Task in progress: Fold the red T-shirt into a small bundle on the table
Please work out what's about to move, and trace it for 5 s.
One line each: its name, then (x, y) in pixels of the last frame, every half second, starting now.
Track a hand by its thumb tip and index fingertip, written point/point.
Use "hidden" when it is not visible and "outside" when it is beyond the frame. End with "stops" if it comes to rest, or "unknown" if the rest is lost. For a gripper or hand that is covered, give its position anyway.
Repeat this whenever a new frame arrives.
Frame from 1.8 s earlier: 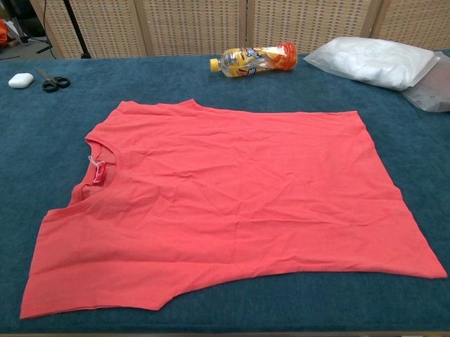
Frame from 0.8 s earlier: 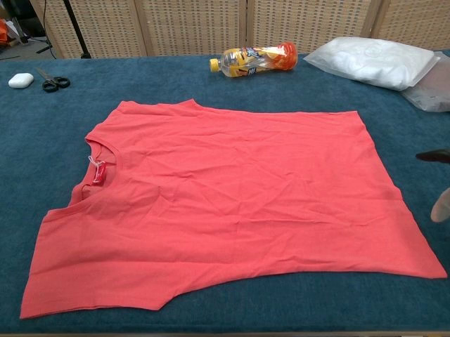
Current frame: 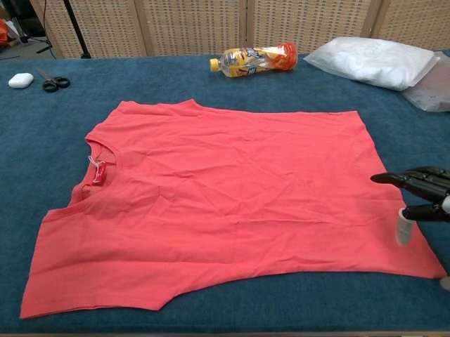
left robot hand: outside outside outside outside outside (0, 312)/(16, 265) (0, 315)/(34, 268) (16, 314)/(57, 268) (30, 310)/(67, 269) (45, 286)/(69, 263) (42, 286)/(50, 274)
right robot hand: (442, 283)/(402, 243) (426, 263)/(397, 240) (419, 256)/(406, 246) (418, 256)/(413, 251) (417, 253)/(413, 247) (418, 250)/(414, 245) (418, 247)/(415, 242) (419, 245)/(415, 240) (420, 243)/(417, 238) stops

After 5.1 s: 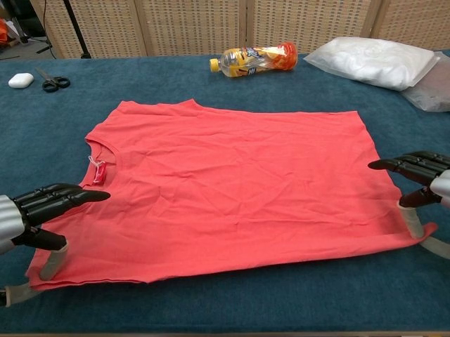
red T-shirt: (222, 193) (221, 195) (219, 209) (219, 230) (221, 216) (223, 182) (227, 170) (229, 164) (228, 161) stops
left robot hand: (41, 287)/(46, 277) (30, 285)/(35, 273) (10, 293)/(12, 281) (0, 299)/(0, 285) (13, 245)/(13, 233) (71, 160)/(74, 147) (112, 134)/(113, 123) (135, 120)/(136, 110) (141, 110)/(143, 100) (141, 103)/(144, 94) (140, 101)/(143, 92)
right robot hand: (421, 242)/(418, 236) (423, 247)/(420, 241) (435, 273)/(433, 266) (447, 301)/(446, 295) (426, 252)/(425, 246) (386, 170)/(384, 165) (375, 153)/(374, 148) (380, 157)/(358, 126) (425, 127)/(405, 78) outside outside

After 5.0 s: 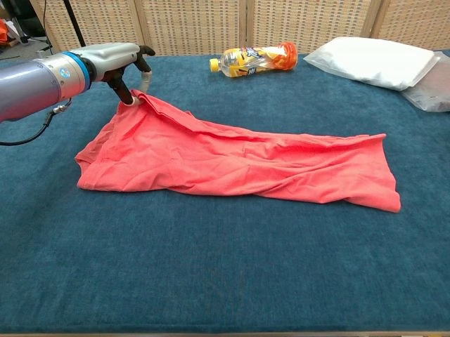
red T-shirt: (227, 158) (228, 158) (228, 157) (228, 157) (228, 157) (228, 157) (229, 157) (230, 158) (230, 159) (182, 154) (95, 143)
left robot hand: (140, 101)/(143, 92) (140, 107)/(142, 98) (134, 107)/(144, 62) (119, 117)/(138, 65) (89, 143)/(129, 86) (79, 159)/(124, 110) (90, 156)/(119, 130) (96, 142)/(110, 130) (98, 138)/(108, 130) (56, 124)/(65, 115) outside

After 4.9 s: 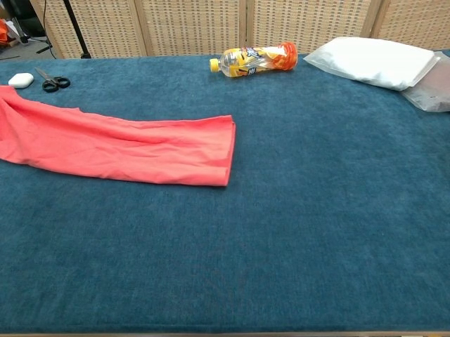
red T-shirt: (98, 143) (81, 140) (105, 132) (132, 140) (135, 145) stops
left robot hand: outside outside (98, 65)/(110, 60) (157, 100)/(169, 93) (186, 131)/(210, 105) (155, 139)/(188, 100) (130, 152)/(167, 104) (131, 176)/(155, 140) (139, 165)/(150, 148) (152, 156)/(159, 145) (158, 150)/(162, 140)

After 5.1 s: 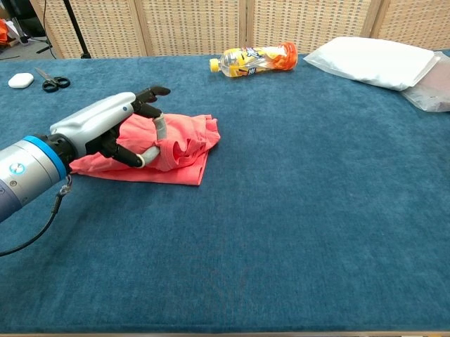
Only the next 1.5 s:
left robot hand: (158, 150)/(162, 139) (163, 183)/(169, 173) (163, 204)/(184, 155) (144, 150)/(166, 85)

